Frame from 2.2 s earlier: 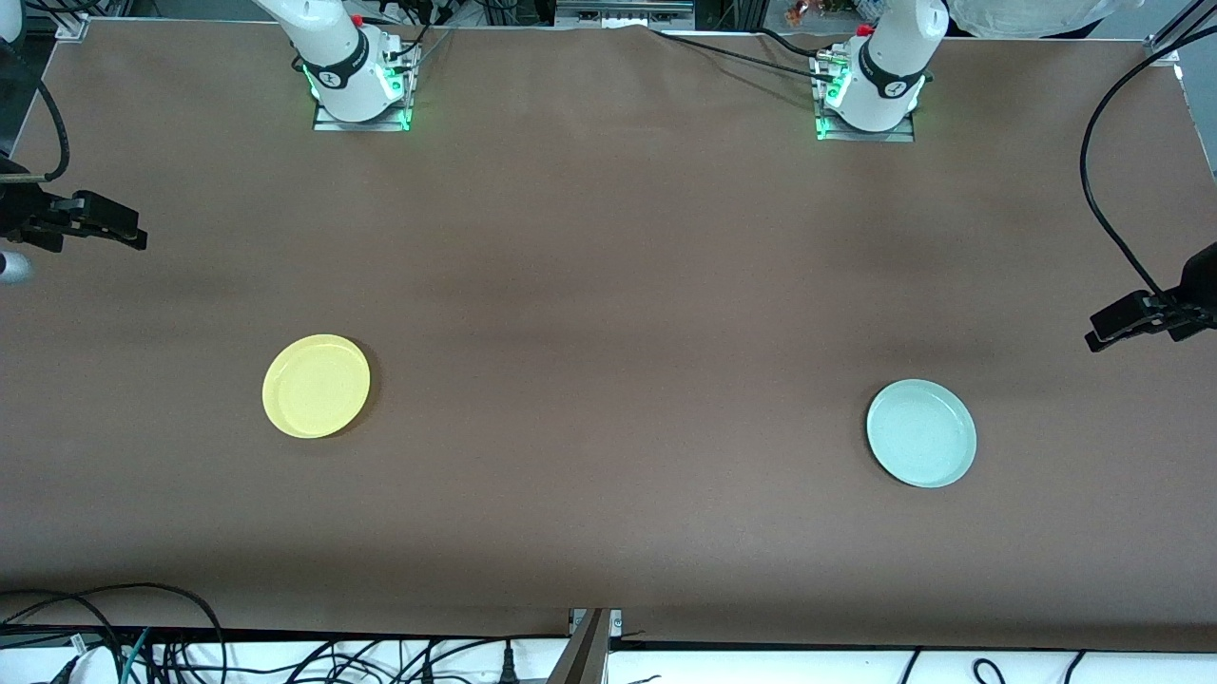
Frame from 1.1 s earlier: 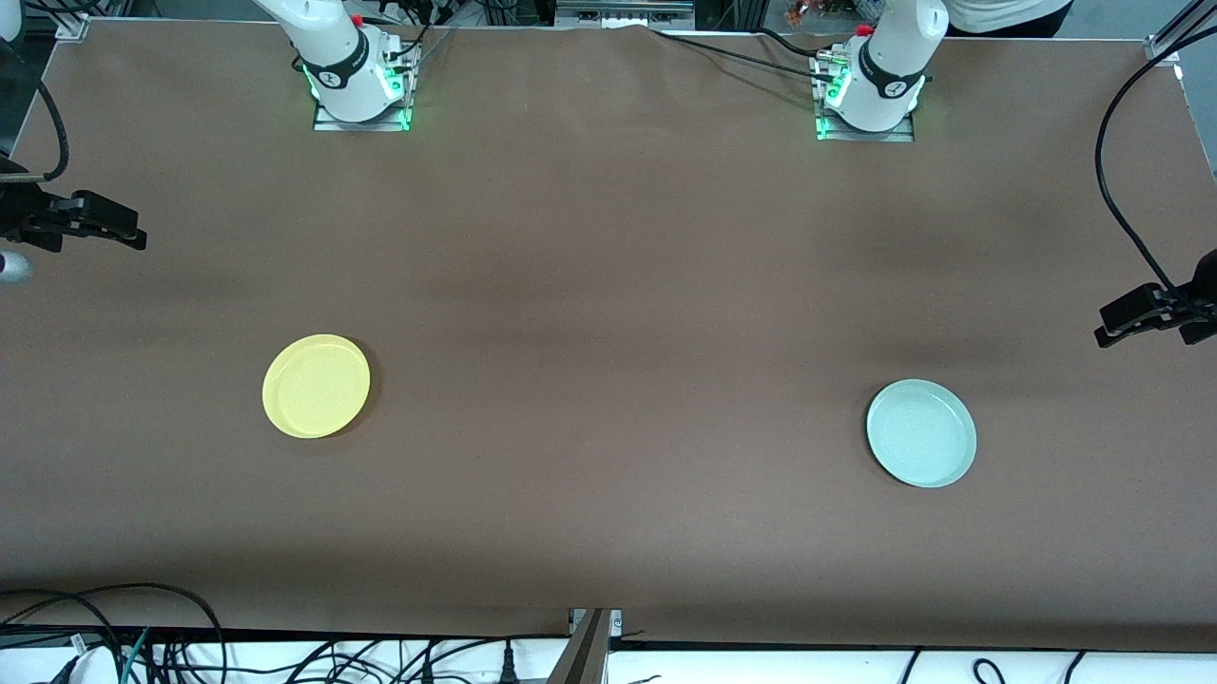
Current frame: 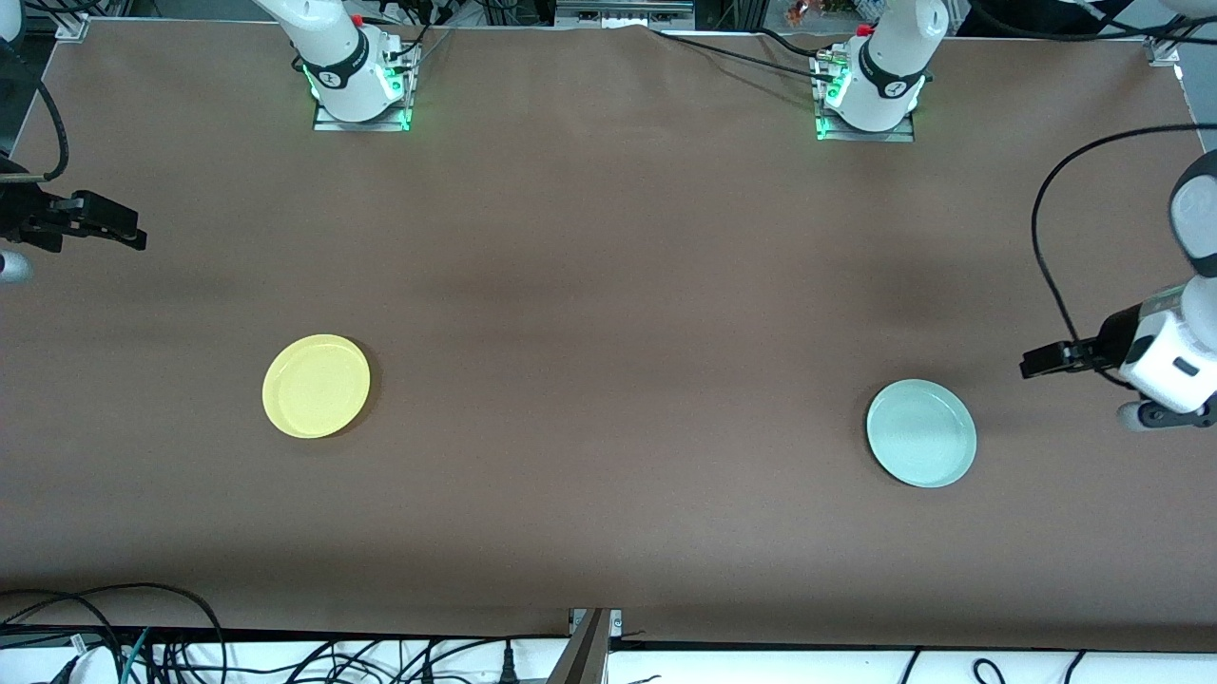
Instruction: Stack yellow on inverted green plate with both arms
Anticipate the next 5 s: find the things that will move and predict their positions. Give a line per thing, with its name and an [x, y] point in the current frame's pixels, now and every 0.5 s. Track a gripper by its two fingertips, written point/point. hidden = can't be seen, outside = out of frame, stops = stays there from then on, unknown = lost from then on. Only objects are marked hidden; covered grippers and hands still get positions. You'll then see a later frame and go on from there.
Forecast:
pale green plate: [922, 433] [922, 433] [922, 433] [922, 433] [922, 433] [922, 433] [922, 433] [918, 433] [920, 442] [889, 449] [820, 437]
robot's left gripper: [1023, 372]/[1087, 365] [962, 413]/[1016, 405] [945, 422]/[993, 413] [947, 423]/[987, 416] [955, 422]/[978, 418] [958, 420]/[976, 417] [960, 422]/[970, 420] [965, 423]/[966, 423] [977, 440]/[978, 440] [956, 446]/[957, 447] [877, 450]/[878, 450]
robot's right gripper: [62, 244]/[140, 242] [62, 244]/[140, 242] [61, 244]/[139, 242] [61, 244]/[139, 242] [61, 244]/[139, 242] [60, 244]/[138, 242] [60, 244]/[138, 242] [59, 244]/[137, 242] [68, 250]/[145, 248] [74, 264]/[146, 265] [121, 322]/[183, 325]

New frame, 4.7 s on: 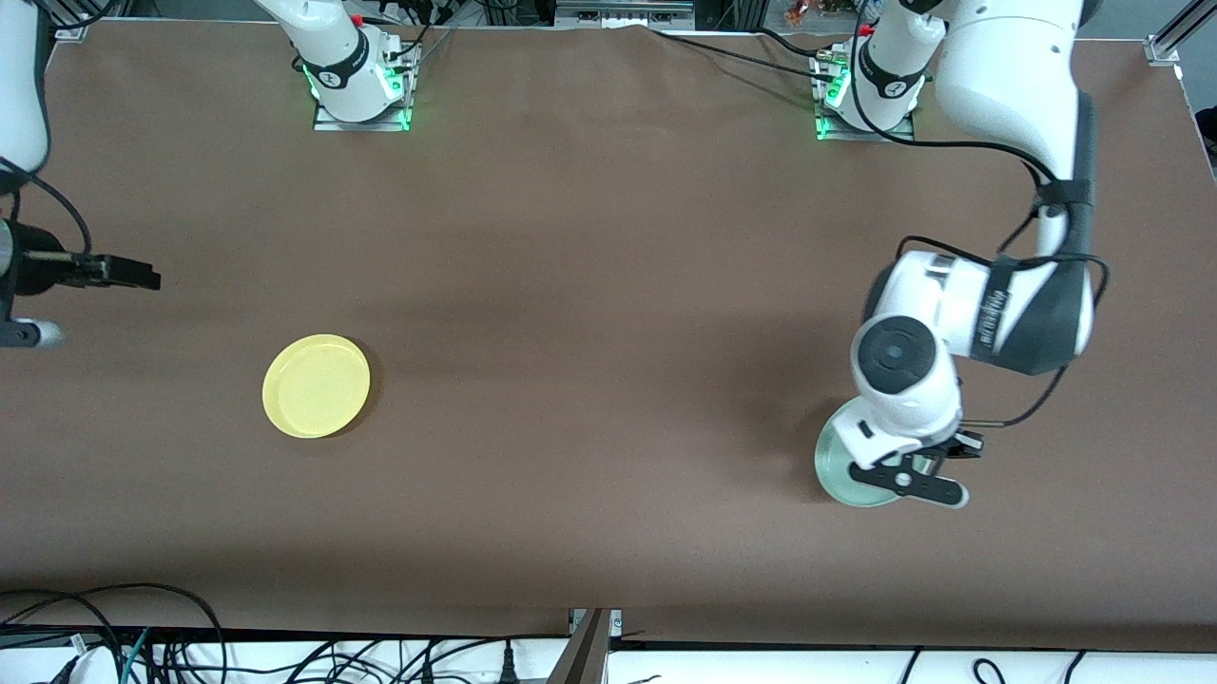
pale green plate: [871, 450] [788, 429] [727, 411] [701, 399] [676, 387] [652, 368] [633, 363] stops
yellow plate: [316, 386] [316, 386] [316, 386] [316, 386] [316, 386] [312, 382] [313, 375] [333, 380] [431, 369] [562, 347] [630, 329]
robot's left gripper: [928, 451]/[929, 451] [826, 425]/[827, 425] [732, 395]/[733, 395] [701, 376]/[701, 376] [687, 359]/[687, 359] [633, 305]/[642, 297] [593, 261]/[625, 240] [622, 366]/[674, 352] [767, 398]/[834, 382] [950, 363]/[1026, 354] [1051, 286]/[1126, 280]
robot's right gripper: [87, 281]/[156, 283] [149, 341]/[207, 345] [203, 359]/[254, 363] [237, 365]/[282, 371] [242, 364]/[284, 367] [265, 366]/[275, 366] [267, 370]/[269, 370] [267, 379]/[268, 379] [374, 362]/[376, 362] [516, 332]/[517, 333] [581, 317]/[582, 318]

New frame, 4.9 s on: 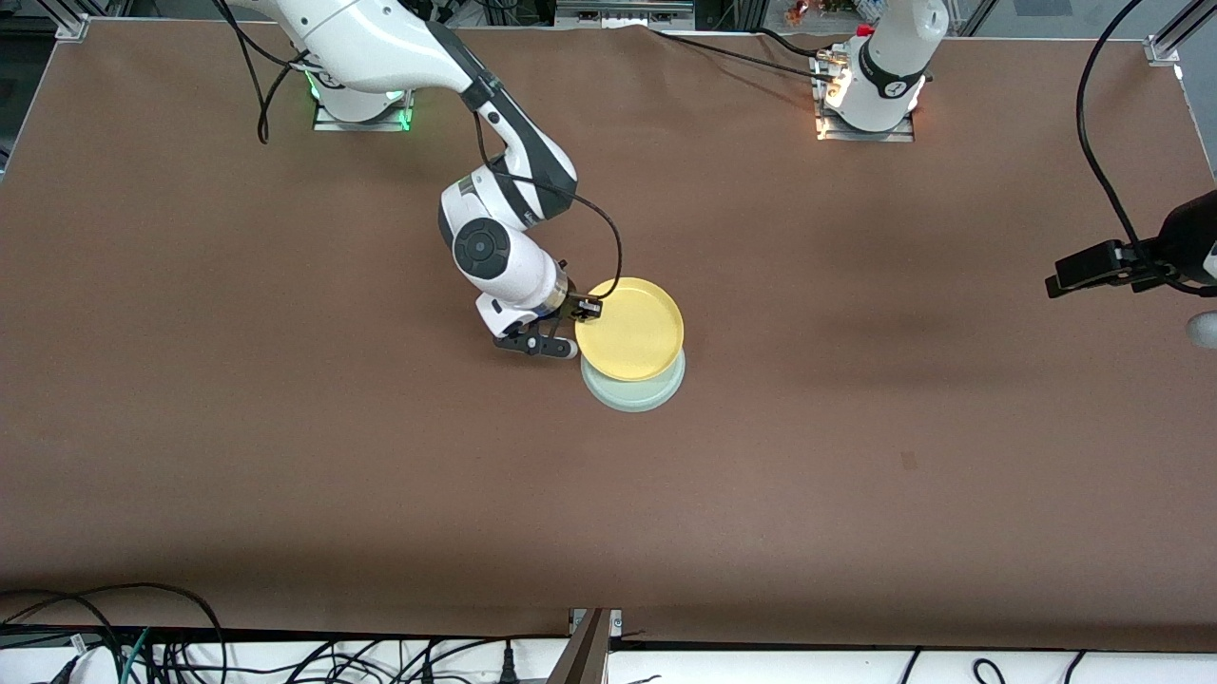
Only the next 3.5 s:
robot's left gripper: [1051, 289]/[1128, 283] [1022, 292]/[1090, 287] [1027, 290]/[1098, 286] [1059, 298]/[1134, 291] [1048, 308]/[1122, 303] [1044, 313]/[1118, 307] [1031, 319]/[1106, 315] [1029, 320]/[1105, 317]
robot's right gripper: [579, 317]/[580, 318] [581, 321]/[583, 321] [583, 332]/[584, 332] [559, 345]/[585, 349] [337, 361]/[397, 362] [158, 329]/[227, 327] [56, 259]/[137, 257] [60, 226]/[139, 221]

